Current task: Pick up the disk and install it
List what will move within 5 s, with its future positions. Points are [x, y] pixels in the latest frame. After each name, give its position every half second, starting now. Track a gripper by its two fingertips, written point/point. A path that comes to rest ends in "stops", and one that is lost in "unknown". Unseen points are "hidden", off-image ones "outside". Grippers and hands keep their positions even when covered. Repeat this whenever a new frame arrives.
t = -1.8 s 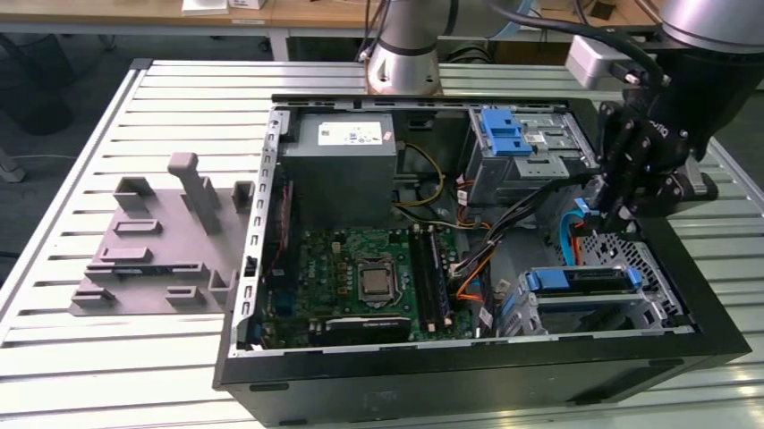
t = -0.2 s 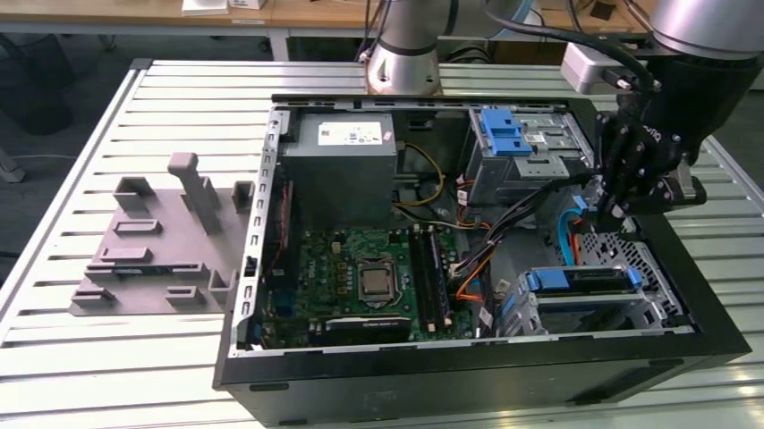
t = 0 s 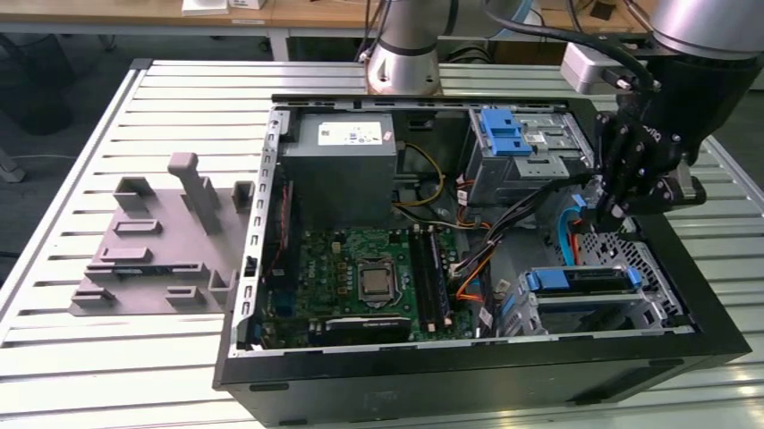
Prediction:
gripper: [603, 220]/[606, 225] [602, 220]/[605, 225] [603, 224]/[606, 229] [607, 235]/[610, 240] [605, 239]/[608, 244] [601, 245]/[604, 250] [602, 252]/[605, 257] [603, 254]/[606, 259] [605, 260]/[608, 265] stops

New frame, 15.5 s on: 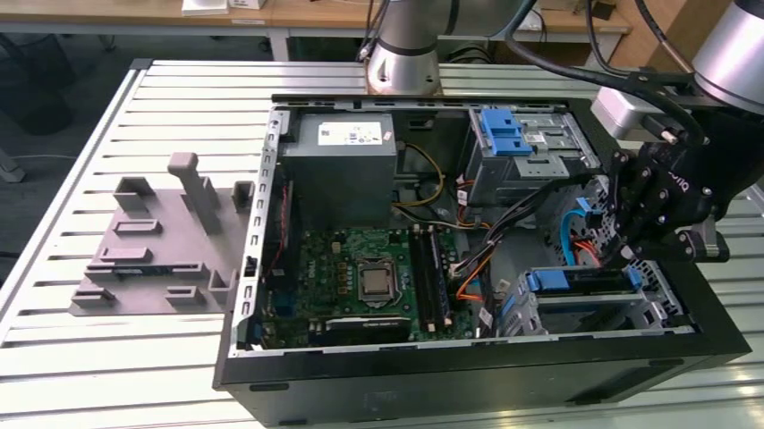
gripper: [612, 262]/[612, 262] [612, 262]/[612, 262] [612, 262]/[613, 262] [609, 262]/[610, 262] [611, 260]/[611, 260] [610, 258]/[611, 259] [597, 259]/[598, 259] [597, 255]/[597, 256] [599, 250]/[599, 251] [596, 247]/[596, 247] [598, 243]/[599, 243]

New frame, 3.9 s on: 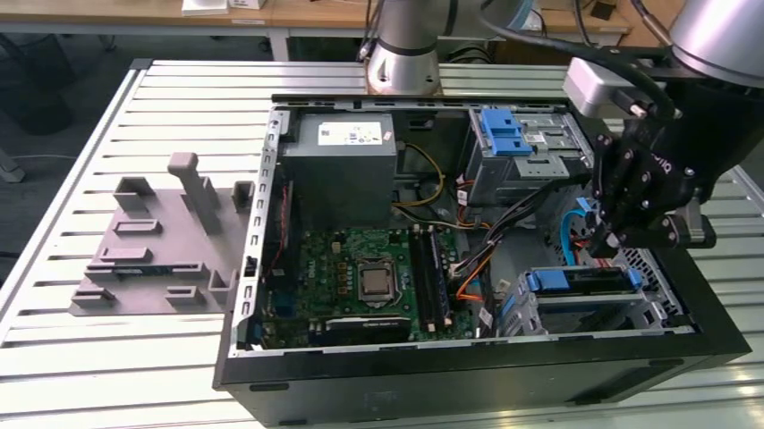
gripper: [599, 251]/[599, 252] [596, 247]/[596, 248] [598, 244]/[598, 244] [600, 239]/[600, 239] [598, 231]/[598, 232] [593, 222]/[593, 222] [588, 213]/[589, 213] [587, 211]/[588, 211] [587, 211]/[588, 212] [586, 208]/[589, 214] [584, 206]/[591, 218]

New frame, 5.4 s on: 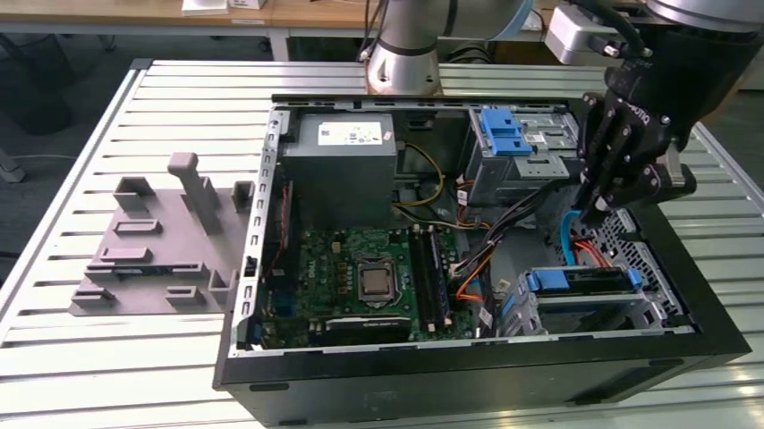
gripper: [583, 209]/[589, 220] [581, 214]/[587, 225] [579, 219]/[585, 230] [577, 224]/[583, 236] [580, 235]/[586, 247] [579, 241]/[585, 253] [579, 244]/[583, 252] [579, 246]/[582, 252] [579, 246]/[581, 252] [579, 250]/[582, 256] [581, 259]/[584, 264]

